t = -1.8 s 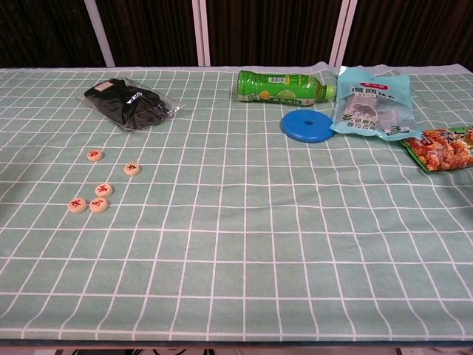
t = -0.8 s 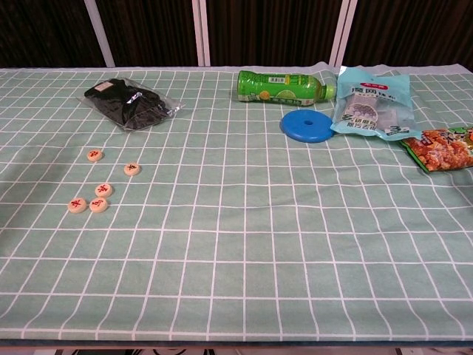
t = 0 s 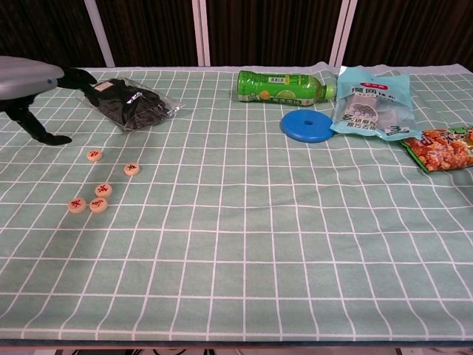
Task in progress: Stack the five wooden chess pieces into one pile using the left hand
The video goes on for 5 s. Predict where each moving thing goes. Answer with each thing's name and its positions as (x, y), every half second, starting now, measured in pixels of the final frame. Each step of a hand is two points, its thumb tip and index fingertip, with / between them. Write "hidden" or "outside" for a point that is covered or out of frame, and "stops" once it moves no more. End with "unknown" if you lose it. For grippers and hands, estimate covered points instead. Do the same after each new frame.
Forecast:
wooden chess piece with black character: (132, 169) (132, 169) (132, 169) (132, 169) (131, 168) (123, 159) (96, 156) (69, 177) (72, 191) (75, 197) (76, 198)
left robot hand: (69, 140)/(97, 104) (111, 163)/(128, 139) (125, 172)/(139, 153) (128, 174)/(140, 160) (126, 175)/(138, 161) (118, 166)/(130, 153) (90, 163)/(103, 149) (63, 185)/(78, 170) (65, 199)/(81, 184) (68, 205)/(84, 191) (68, 206)/(84, 192)

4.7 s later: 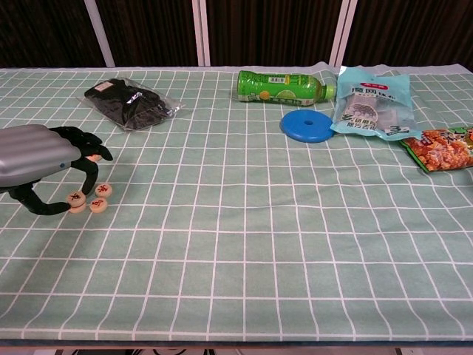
left robot hand: (69, 206)/(85, 192) (68, 205)/(84, 192) (68, 204)/(85, 192) (68, 205)/(86, 192) (66, 204)/(85, 192) (66, 205)/(86, 193) (70, 194)/(90, 180) (92, 183)/(115, 164) (99, 194)/(120, 175) (94, 205)/(115, 187) (89, 213)/(109, 196)

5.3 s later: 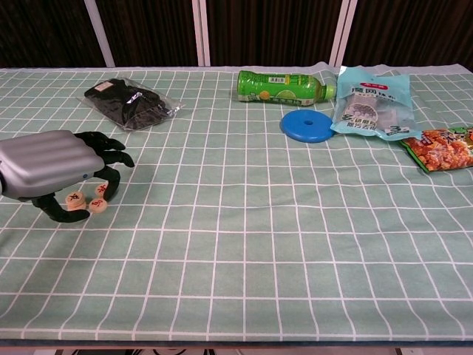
wooden chess piece with red character: (98, 205) (95, 206) (96, 206) (97, 203) (96, 189) (77, 188) (71, 191) stops
left robot hand: (88, 214)/(106, 198) (86, 212)/(103, 199) (89, 213)/(106, 200) (89, 209)/(106, 196) (88, 197)/(105, 183) (69, 195)/(86, 181) (63, 199)/(81, 185) (67, 200)/(84, 186) stops

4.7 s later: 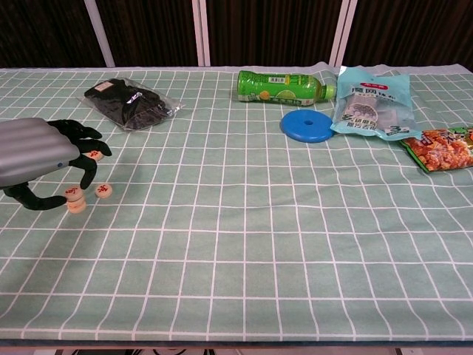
left robot hand: (65, 200)/(84, 187) (64, 200)/(86, 186) (74, 184)/(101, 162) (81, 188)/(109, 163) (80, 196)/(104, 170) (87, 199)/(109, 173) (92, 200)/(111, 175) (95, 202)/(112, 178) (96, 203)/(111, 181) (97, 203)/(111, 183) (97, 202)/(110, 185)

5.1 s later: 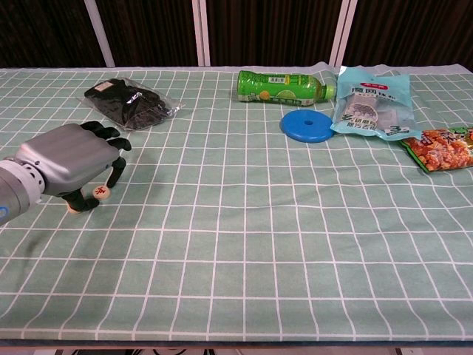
wooden chess piece with red character: (101, 192) (102, 192) (102, 192) (106, 189) (117, 183) (103, 171) (76, 176) (69, 183) (70, 186) (72, 186) (74, 188)
left robot hand: (98, 202)/(109, 186) (99, 201)/(110, 186) (99, 201)/(110, 186) (103, 198)/(115, 183) (115, 191)/(126, 176) (100, 179)/(111, 164) (73, 184)/(84, 169) (66, 191)/(78, 175) (67, 194)/(79, 178) (69, 195)/(81, 179) (70, 196)/(83, 180)

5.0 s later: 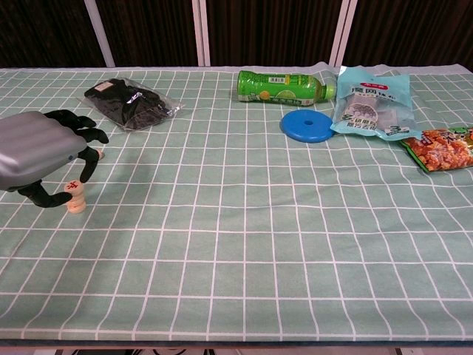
left robot hand: (70, 196)/(83, 180) (69, 196)/(81, 180) (67, 197)/(79, 182) (67, 195)/(81, 179) (66, 189)/(82, 171) (59, 164)/(81, 138) (73, 158)/(95, 132) (82, 163)/(100, 139) (90, 163)/(103, 142) (92, 166)/(103, 147) (85, 165)/(96, 148)

